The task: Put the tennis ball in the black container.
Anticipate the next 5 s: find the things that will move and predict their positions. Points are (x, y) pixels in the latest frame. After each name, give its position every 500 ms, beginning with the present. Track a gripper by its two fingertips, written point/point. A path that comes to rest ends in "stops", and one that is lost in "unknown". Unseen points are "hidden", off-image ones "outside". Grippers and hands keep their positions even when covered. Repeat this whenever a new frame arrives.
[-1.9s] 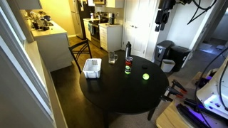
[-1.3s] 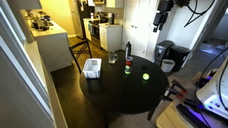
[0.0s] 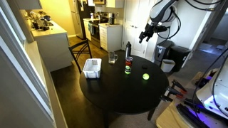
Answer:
gripper: (147, 41)/(140, 43) (143, 51)/(137, 52) (142, 54)/(137, 56) (142, 54)/(137, 56) (140, 59)/(134, 60) (141, 69)/(135, 69) (142, 72)/(135, 72) (145, 75)/(138, 75) (144, 74)/(137, 74) (146, 73)/(140, 74) (148, 74)/(142, 76)

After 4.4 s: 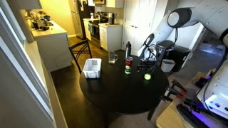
yellow-green tennis ball: (147, 76) (148, 77) (151, 79) (150, 79) (147, 77) (141, 71) (136, 65) (133, 60) (132, 57) (132, 55) (132, 55)
gripper: (146, 73)/(139, 73) (147, 74)/(141, 75) (154, 79)/(147, 80) (154, 82)/(149, 83) (147, 79)/(143, 80) (139, 71)/(135, 71) (136, 68)/(133, 68) (133, 63)/(130, 63) (131, 59)/(127, 59) (132, 57)/(128, 57) (134, 56)/(130, 56)

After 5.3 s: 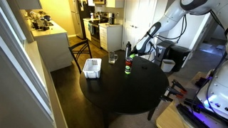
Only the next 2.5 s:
yellow-green tennis ball: (132, 55) (129, 57) (129, 61) stops
gripper: (132, 56)/(128, 57) (129, 56)/(125, 57) (130, 56)/(124, 56) (129, 54)/(123, 54) stops

